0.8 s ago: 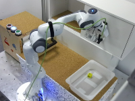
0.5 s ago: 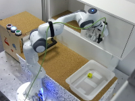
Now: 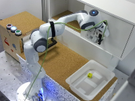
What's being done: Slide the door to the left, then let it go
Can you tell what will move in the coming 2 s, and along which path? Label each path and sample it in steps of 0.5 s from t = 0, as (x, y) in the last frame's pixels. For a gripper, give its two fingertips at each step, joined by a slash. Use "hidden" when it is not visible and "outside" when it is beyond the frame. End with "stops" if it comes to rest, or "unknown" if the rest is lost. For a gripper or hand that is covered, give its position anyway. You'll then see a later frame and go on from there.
white sliding cabinet door: (105, 31) (105, 31) (105, 31) (102, 29) (98, 27)
gripper: (104, 36)/(97, 32) (102, 35)/(99, 33) (102, 34)/(100, 33) (100, 33)/(98, 32) (96, 31)/(93, 30)

